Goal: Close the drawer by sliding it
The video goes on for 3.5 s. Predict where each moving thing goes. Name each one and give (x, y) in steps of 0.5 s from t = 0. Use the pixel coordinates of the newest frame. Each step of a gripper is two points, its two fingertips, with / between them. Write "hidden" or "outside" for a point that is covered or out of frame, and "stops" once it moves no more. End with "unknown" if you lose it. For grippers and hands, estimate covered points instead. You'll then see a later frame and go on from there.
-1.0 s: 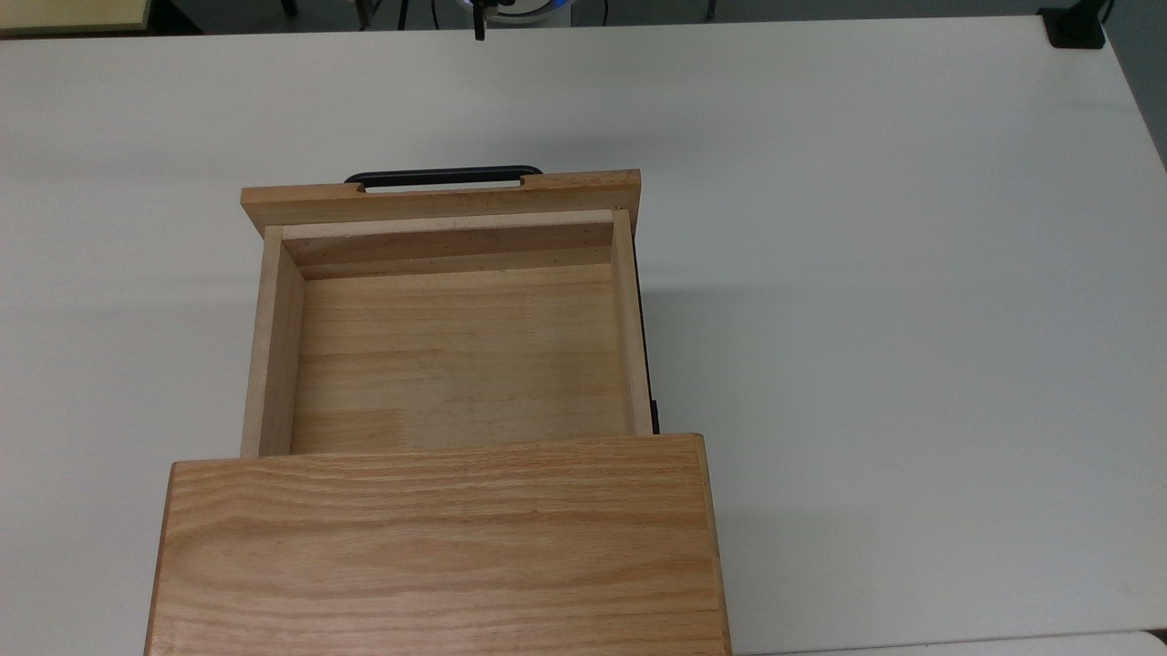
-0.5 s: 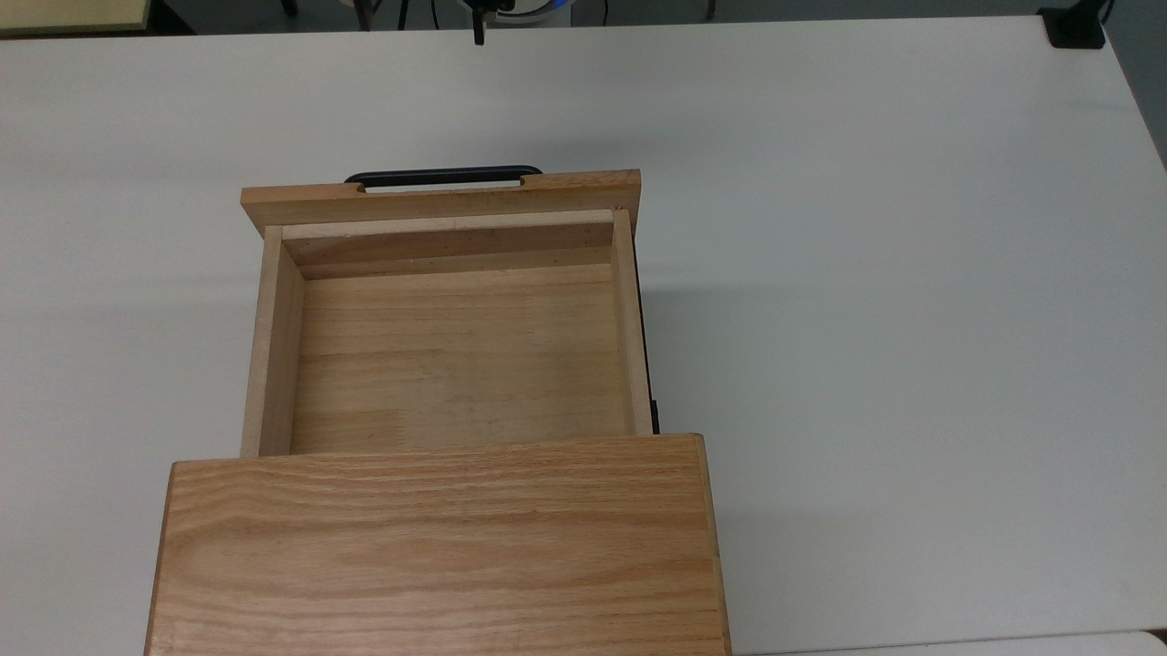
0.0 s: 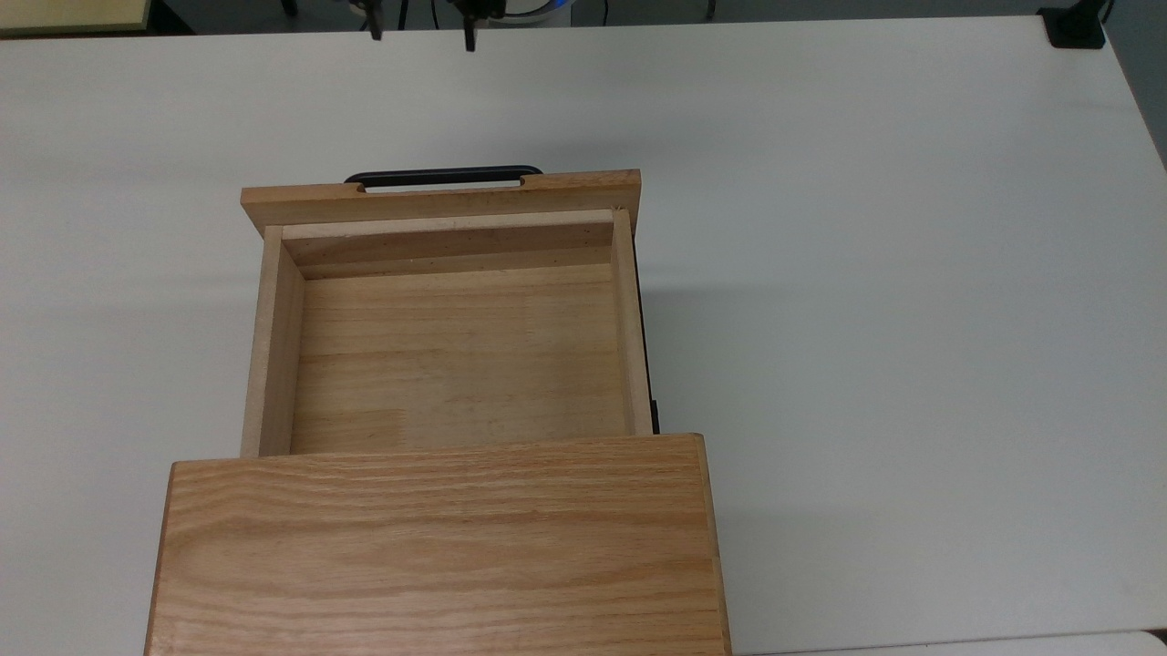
wooden drawer with black handle: (449, 337) (449, 337) (449, 350) (448, 416) (446, 512) (445, 581) (445, 607) (445, 607)
gripper: (386, 36)/(471, 45) (442, 86)/(451, 87) (485, 178)/(494, 177) (477, 265)/(486, 265) (439, 363)/(448, 363) (424, 428)/(433, 430) (399, 438)/(408, 440) (387, 406)/(400, 409)

